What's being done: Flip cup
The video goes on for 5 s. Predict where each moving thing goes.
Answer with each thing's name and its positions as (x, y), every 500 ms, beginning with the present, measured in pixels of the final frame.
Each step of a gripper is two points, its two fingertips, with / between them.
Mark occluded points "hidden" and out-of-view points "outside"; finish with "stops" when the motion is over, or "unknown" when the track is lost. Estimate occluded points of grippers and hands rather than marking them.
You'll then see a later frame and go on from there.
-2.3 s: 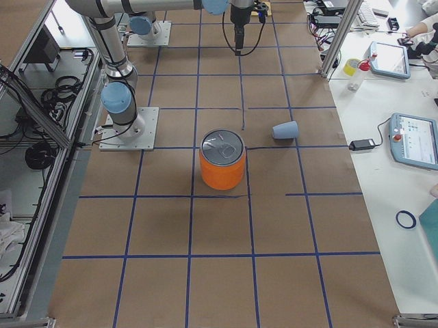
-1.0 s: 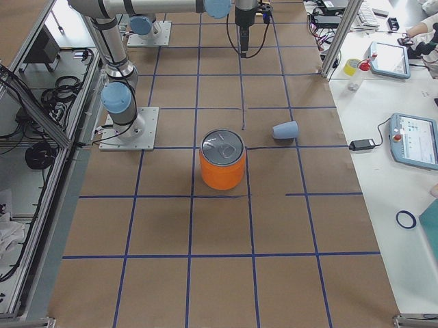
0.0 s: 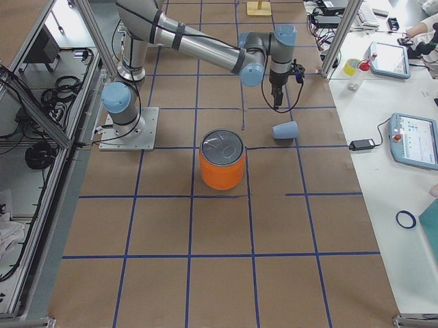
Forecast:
light blue cup: (285, 131) (285, 131) (285, 131) (286, 132) (288, 121) (291, 94) (277, 77) (269, 68) (261, 61) (258, 61) (255, 60)
left gripper: (276, 109)/(276, 102) (282, 122)/(281, 114) (287, 134)/(286, 125) (289, 139)/(287, 129) (291, 130)/(289, 119) (294, 103)/(290, 93) (285, 80)/(274, 74) (276, 69)/(265, 66) (268, 58)/(256, 58) (265, 58)/(253, 58) (263, 58)/(250, 58)

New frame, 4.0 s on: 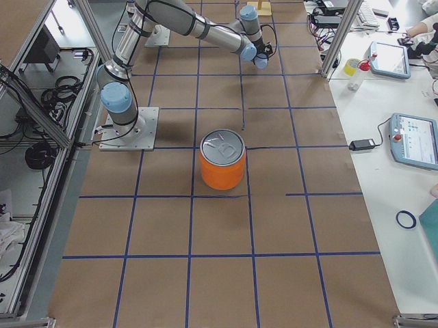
light blue cup: (261, 61) (258, 61) (255, 60) (253, 60) (253, 59) (252, 58) (250, 59) (250, 59) (250, 59) stops
left gripper: (268, 58)/(256, 58) (265, 58)/(253, 58) (263, 58)/(250, 58) (262, 57)/(249, 57) (268, 53)/(257, 51) (274, 58)/(265, 54) (275, 75)/(271, 69) (260, 70)/(259, 64) (250, 67)/(250, 61) (244, 66)/(244, 60) (240, 65)/(241, 59)

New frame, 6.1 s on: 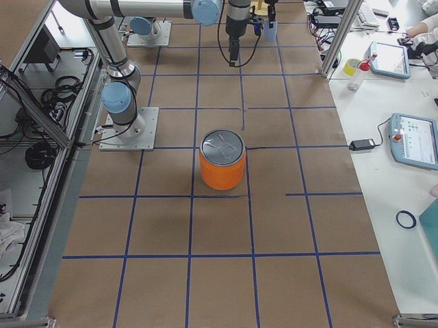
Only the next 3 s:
light blue cup: (270, 31) (267, 28) (263, 26) stops
left gripper: (232, 66)/(233, 60) (230, 65)/(230, 59) (228, 63)/(228, 57) (228, 59)/(229, 53) (231, 56)/(231, 50) (233, 55)/(233, 50) (235, 56)/(235, 51)
right gripper: (271, 28)/(271, 24) (267, 26)/(267, 22) (262, 25)/(263, 21) outside outside outside outside

